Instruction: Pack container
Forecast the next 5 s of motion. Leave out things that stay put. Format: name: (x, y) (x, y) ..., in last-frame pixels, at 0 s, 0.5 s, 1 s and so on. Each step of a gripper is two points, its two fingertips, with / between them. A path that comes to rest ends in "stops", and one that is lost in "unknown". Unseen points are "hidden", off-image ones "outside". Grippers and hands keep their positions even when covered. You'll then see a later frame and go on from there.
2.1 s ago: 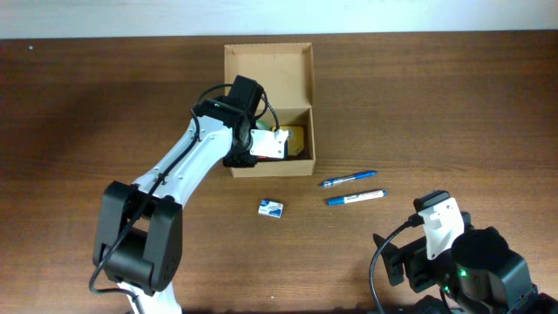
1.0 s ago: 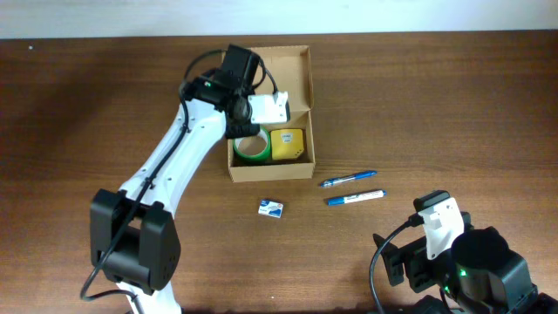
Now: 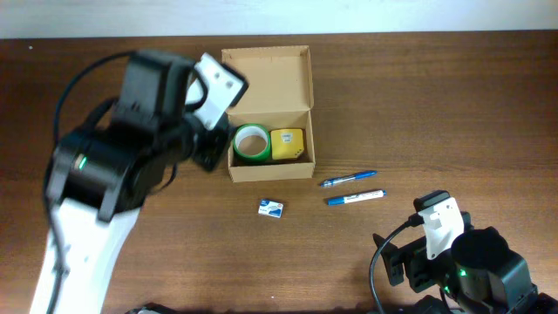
robot's left gripper: (225, 126)/(225, 126) (202, 211)/(202, 211) (217, 218)/(241, 231) (231, 210)/(263, 225) (246, 201)/(283, 220) (251, 197)/(288, 211) (254, 204)/(292, 219) (249, 209)/(287, 221) (253, 208)/(291, 218) (262, 210)/(282, 215) (263, 209)/(282, 214)

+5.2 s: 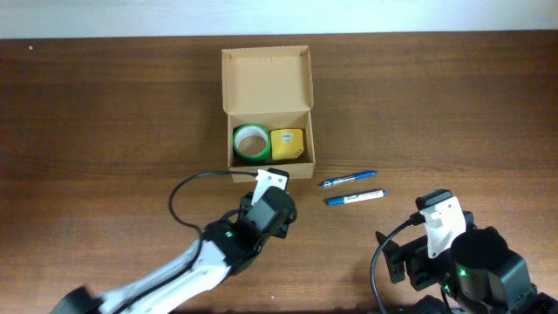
small blue and white box: hidden (273, 188) hidden hidden hidden hidden hidden (252, 150) stops
robot's left gripper: (266, 198)/(285, 203) (256, 173)/(278, 177) (250, 135)/(270, 136) (243, 133)/(263, 134) (240, 139)/(259, 139) (236, 140)/(265, 140) (230, 113)/(263, 113) (172, 147)/(228, 148) (167, 174)/(223, 191) (179, 202)/(228, 234) (180, 204)/(227, 237)
robot's right gripper: (378, 234)/(428, 212) (378, 234)/(428, 212) (378, 234)/(428, 212) (378, 234)/(428, 212) (378, 234)/(428, 212) (378, 234)/(428, 212) (378, 234)/(428, 212) (378, 233)/(427, 210) (377, 239)/(425, 217) (354, 229)/(396, 206) (348, 192)/(389, 172)

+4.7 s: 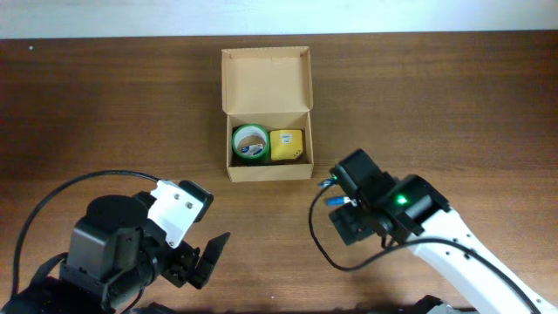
white marker with blue cap: (357, 197) (357, 197) (357, 197) (357, 197) (357, 197) (357, 197) (357, 197) (357, 197) (357, 196) (360, 202) (357, 154)
robot's right gripper: (346, 223)/(386, 199) (360, 181)/(399, 158) (356, 190)/(385, 167) (352, 193)/(385, 176) (352, 186)/(390, 194) (358, 188)/(385, 212) (352, 183)/(373, 206) (354, 191)/(370, 209) (358, 192)/(364, 199) (362, 201)/(363, 201) (359, 151)/(359, 151)

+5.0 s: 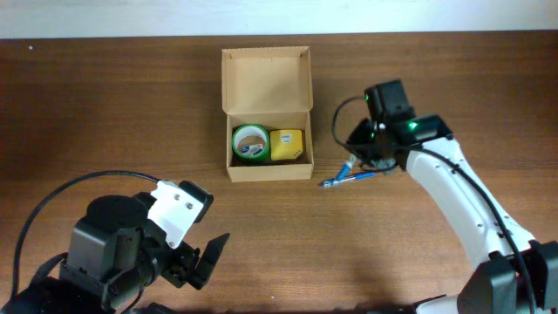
white marker with blue cap: (357, 154) (324, 139) (298, 127) hidden hidden (276, 152) (278, 161) stops
robot's right gripper: (359, 151)/(359, 151) (315, 121)/(315, 121) (289, 117)/(289, 116) (266, 128)/(266, 128) (267, 144)/(267, 144) (268, 150)/(268, 150) (268, 161)/(268, 140) (255, 127)/(262, 106) (318, 107)/(338, 107) (344, 151)/(363, 158) (346, 167)/(362, 179)

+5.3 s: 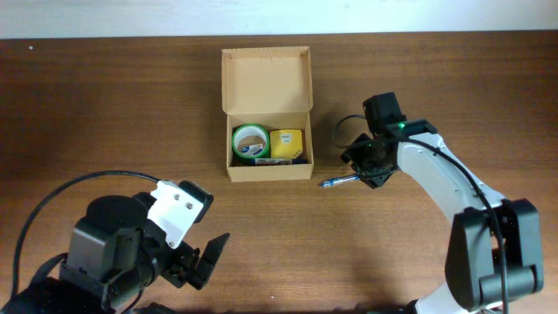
blue ballpoint pen: (348, 179) (348, 179) (348, 179) (347, 177) (346, 174) (350, 128) (305, 114) (287, 124) (280, 138) (276, 148) (277, 154)
robot's right gripper: (345, 162)/(361, 178) (343, 166)/(358, 182) (344, 168)/(355, 182) (346, 172)/(352, 178) (348, 173)/(349, 174) (352, 126)/(352, 126) (305, 104)/(305, 104) (273, 132)/(273, 132) (275, 150)/(275, 150) (273, 151)/(273, 151) (274, 159)/(271, 150)

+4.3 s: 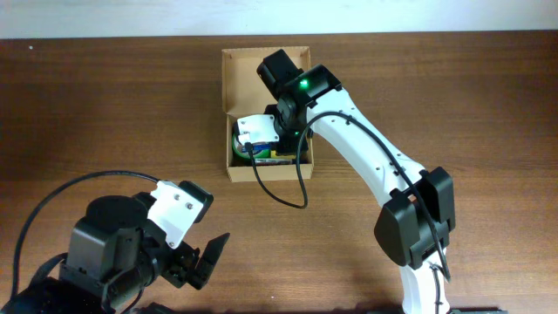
blue ballpoint pen: (276, 146) (277, 151) (278, 157) stops
robot's left gripper: (180, 204)/(227, 237) (179, 204)/(227, 237) (179, 204)/(227, 237) (180, 204)/(227, 237) (180, 204)/(227, 237) (180, 199)/(228, 232) (192, 141)/(242, 167) (184, 106)/(225, 115) (205, 79)/(205, 79) (205, 82)/(205, 82) (227, 71)/(227, 71)
robot's right gripper: (273, 147)/(273, 147) (273, 155)/(273, 154) (274, 160)/(271, 149) (260, 114)/(260, 114) (274, 123)/(274, 123) (345, 100)/(345, 100) (349, 130)/(349, 130) (360, 106)/(360, 106) (331, 85)/(331, 85) (330, 72)/(330, 72) (319, 75)/(319, 75)

